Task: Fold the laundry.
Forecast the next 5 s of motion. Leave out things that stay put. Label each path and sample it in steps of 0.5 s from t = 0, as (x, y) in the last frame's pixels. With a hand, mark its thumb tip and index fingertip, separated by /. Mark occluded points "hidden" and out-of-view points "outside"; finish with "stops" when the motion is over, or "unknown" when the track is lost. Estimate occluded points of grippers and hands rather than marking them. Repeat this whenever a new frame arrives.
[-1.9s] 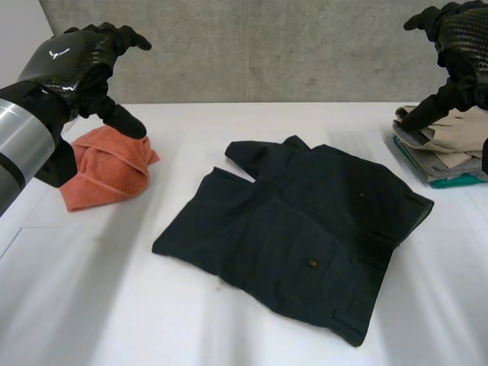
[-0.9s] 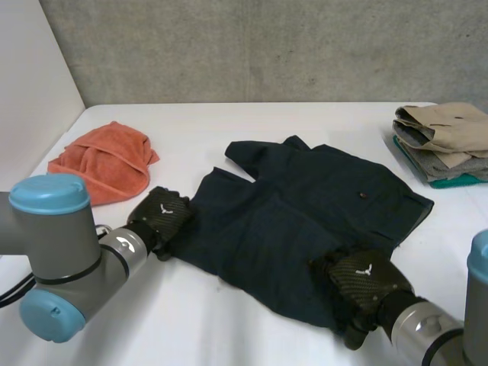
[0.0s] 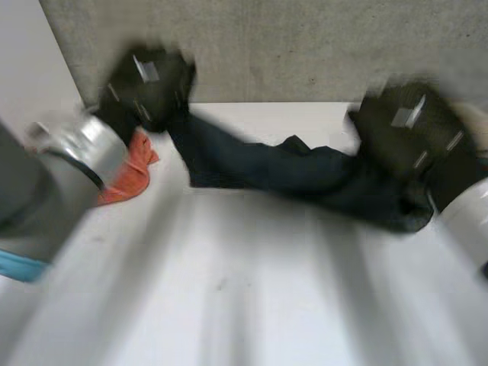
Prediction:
dark navy shorts: (294, 174) (259, 160) (258, 193) (258, 212) (261, 210) (272, 216) (276, 208) (281, 216) (285, 223) (289, 206) (282, 200)
left robot hand: (166, 126)/(188, 88) outside outside (166, 224)/(189, 172) (178, 282)/(198, 251) (180, 223)/(205, 192) (189, 172)/(212, 142) (191, 187)/(220, 137) (191, 209)/(228, 145) (203, 183)/(227, 147) (209, 170)/(229, 133)
right robot hand: (374, 164)/(352, 118) (431, 19)/(404, 4) (392, 163)/(360, 114) (368, 257)/(337, 201) (369, 260)/(345, 224) (374, 216)/(351, 187) (367, 177)/(346, 148) (373, 202)/(352, 156) (376, 223)/(353, 167) (365, 185)/(347, 150) (352, 160)/(336, 109)

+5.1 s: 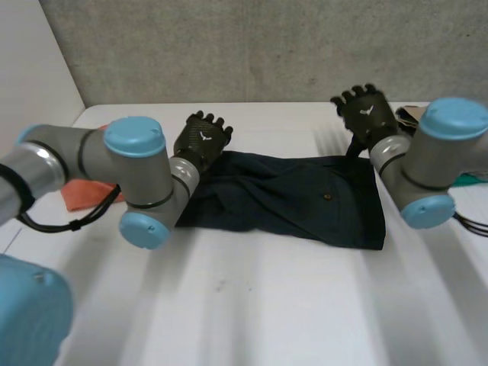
dark navy shorts: (280, 199) (280, 199) (288, 199) (299, 200) (280, 209) (274, 211) (273, 211) (272, 212) (267, 203) (273, 166) (381, 92)
left robot hand: (210, 169)/(230, 130) (187, 212)/(208, 183) (172, 219)/(197, 175) (158, 216)/(190, 151) (162, 155)/(184, 75) (231, 208)/(250, 141) (262, 214)/(294, 144) (280, 200)/(328, 122) (284, 192)/(341, 112) (278, 179)/(334, 97) (273, 154)/(327, 64)
right robot hand: (350, 156)/(334, 100) (368, 241)/(347, 188) (349, 229)/(325, 185) (322, 194)/(294, 160) (279, 196)/(240, 129) (307, 218)/(282, 154) (313, 239)/(292, 178) (310, 258)/(288, 197) (303, 240)/(285, 186) (305, 178)/(290, 136) outside

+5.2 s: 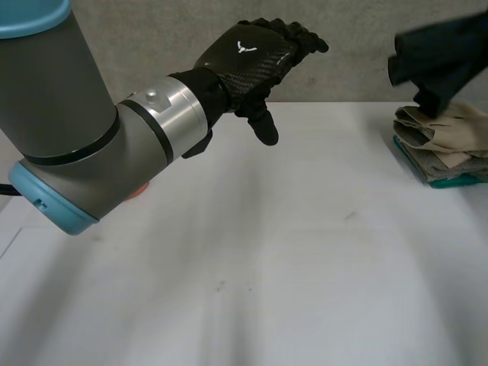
dark navy shorts: (450, 57) (453, 113) stops
orange towel: (104, 165) (104, 165) (104, 165) (104, 165) (115, 157) (173, 171) (238, 210) (238, 210) (238, 185) (228, 169) (210, 168)
left robot hand: (271, 142)/(326, 49) (285, 174)/(343, 86) (282, 159)/(337, 67) (173, 103)/(187, 31) (104, 153)/(129, 111) (181, 156)/(206, 112) (229, 186)/(262, 127) (209, 181)/(233, 141) (199, 132)/(218, 101) (165, 83)/(182, 52) (132, 68)/(145, 39)
right robot hand: outside outside outside (440, 115)/(431, 50) (363, 240)/(317, 179) (381, 227)/(343, 162) (369, 234)/(337, 164) (322, 270)/(290, 209) (315, 218)/(291, 176) (328, 196)/(308, 147) (340, 220)/(321, 146)

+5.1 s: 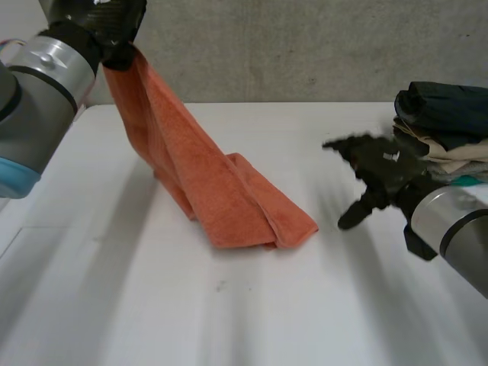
orange towel: (206, 168) (152, 137) (248, 151) (237, 62) (242, 112) (252, 169) (248, 157) (243, 129) (251, 89) (243, 127) (229, 226)
left robot hand: (126, 65)/(137, 37) outside (46, 98)/(52, 70) outside (111, 159)/(120, 133) (105, 158)/(113, 132) (55, 116)/(61, 87) (20, 75)/(24, 44) (48, 77)/(53, 49) (82, 153)/(93, 122) (51, 252)/(86, 215)
right robot hand: (342, 225)/(324, 146) (279, 234)/(268, 206) (442, 75)/(423, 44) outside (347, 183)/(327, 154) (363, 203)/(355, 180) (431, 146)/(428, 120) (469, 75)/(461, 41) (422, 71)/(409, 32) (373, 139)/(357, 104) (392, 232)/(362, 205)

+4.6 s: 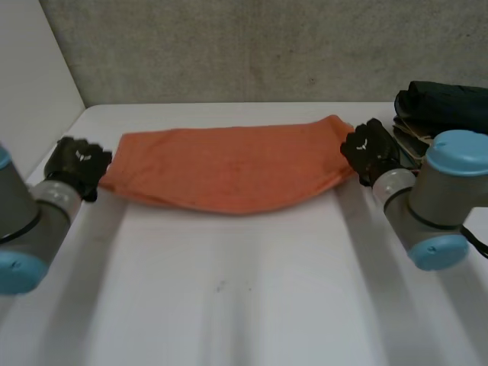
orange towel: (235, 164) (227, 240) (225, 203) (230, 208) (231, 209) (245, 211) (255, 213) (294, 215) (266, 213) (244, 216) (254, 221)
left robot hand: (93, 197)/(108, 164) (42, 263)/(82, 225) (90, 175)/(106, 144) (98, 165)/(116, 121) (103, 185)/(128, 121) (110, 190)/(135, 122) (115, 194)/(139, 126) (113, 194)/(137, 125) (97, 187)/(116, 113) (123, 192)/(144, 119) (175, 206)/(205, 138)
right robot hand: (361, 181)/(344, 150) (398, 242)/(365, 216) (348, 165)/(333, 137) (368, 136)/(348, 80) (395, 209)/(376, 166) (419, 223)/(401, 185) (426, 227)/(409, 191) outside (210, 233)/(168, 198) (258, 234)/(223, 200) (333, 237)/(310, 203)

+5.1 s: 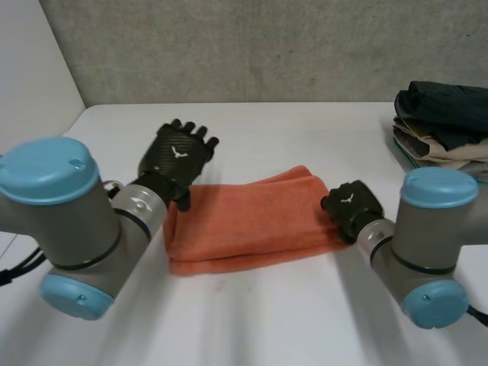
orange towel: (255, 222) (263, 225) (258, 226) (245, 228) (232, 229) (226, 230) (226, 228) (223, 223) (255, 160) (402, 75) (454, 77)
left robot hand: (184, 208)/(215, 141) (154, 199)/(181, 126) (154, 203)/(180, 129) (162, 208)/(182, 135) (190, 232)/(203, 162) (192, 228)/(209, 160) (197, 193)/(233, 122) (224, 196)/(271, 123) (215, 169)/(261, 90) (212, 160)/(257, 79) (229, 173)/(278, 91)
right robot hand: (345, 238)/(324, 204) (346, 227)/(321, 185) (346, 232)/(322, 192) (306, 215)/(280, 174) (270, 231)/(247, 178) (255, 250)/(230, 193) (253, 253)/(223, 199) (239, 261)/(213, 217) (271, 168)/(248, 125) (428, 90)/(416, 48) outside

